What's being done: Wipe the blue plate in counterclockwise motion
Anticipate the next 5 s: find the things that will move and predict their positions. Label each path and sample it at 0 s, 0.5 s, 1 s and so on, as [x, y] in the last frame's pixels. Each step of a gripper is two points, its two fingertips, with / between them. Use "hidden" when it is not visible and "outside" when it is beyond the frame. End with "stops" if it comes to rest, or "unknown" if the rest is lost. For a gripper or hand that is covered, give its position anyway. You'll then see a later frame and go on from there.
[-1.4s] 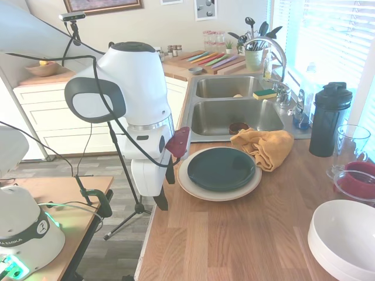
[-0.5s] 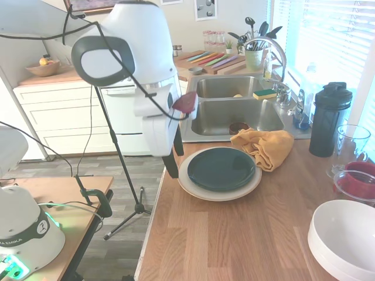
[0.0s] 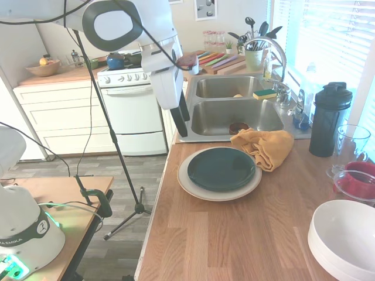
orange towel: [267, 148] [267, 148] [267, 148] [267, 148] [266, 148] [266, 148] [266, 147] [266, 146] [263, 138] [257, 126] [228, 131]
gripper: [185, 135]/[187, 120] [211, 110]/[210, 101] [235, 111]/[231, 103] [258, 135]/[255, 125] [263, 147]/[260, 137] [263, 147]/[259, 137] [263, 144]/[260, 137] [262, 139]/[261, 136] [262, 129]/[262, 128] [255, 113]/[255, 112] [225, 103]/[225, 103]

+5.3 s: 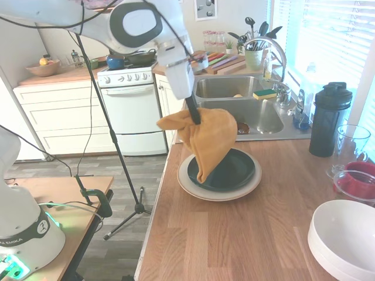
orange towel: [206, 136] [207, 153] [213, 166] [224, 164] [223, 159] [211, 163] [218, 168] [230, 166] [231, 157] [229, 161] [227, 170]
dark blue plate: [221, 169] [221, 169] [221, 169] [222, 167] [221, 164] [219, 164] [225, 165] [234, 164] stops
large cream plate: [219, 174] [219, 174] [219, 174] [219, 172] [219, 170] [219, 169] [222, 169] [228, 168] stops
gripper: [199, 120]/[199, 119] [187, 137]/[187, 137] [207, 156]/[207, 156] [220, 158]/[220, 158] [217, 150]/[217, 150] [201, 155]/[202, 155] [208, 166]/[208, 166] [224, 161]/[224, 161] [225, 150]/[225, 150] [213, 147]/[213, 147] [210, 161]/[210, 161]

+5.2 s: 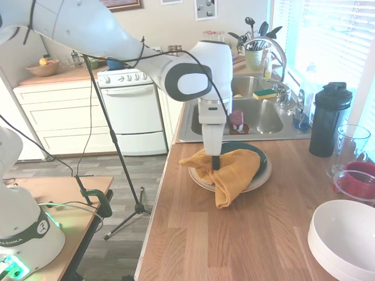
orange towel: [227, 172] [241, 161] [238, 154] [234, 164] [230, 174] [230, 199] [232, 218] [236, 220] [238, 218] [238, 218] [237, 222]
gripper: [220, 167]/[221, 166] [235, 152]/[235, 152] [231, 145]/[231, 145] [210, 152]/[210, 152] [218, 162]/[218, 161] [225, 180]/[225, 180] [227, 214]/[228, 213] [231, 203]/[231, 202] [232, 203]/[233, 202] [232, 205]/[233, 201] [233, 211]/[235, 203]

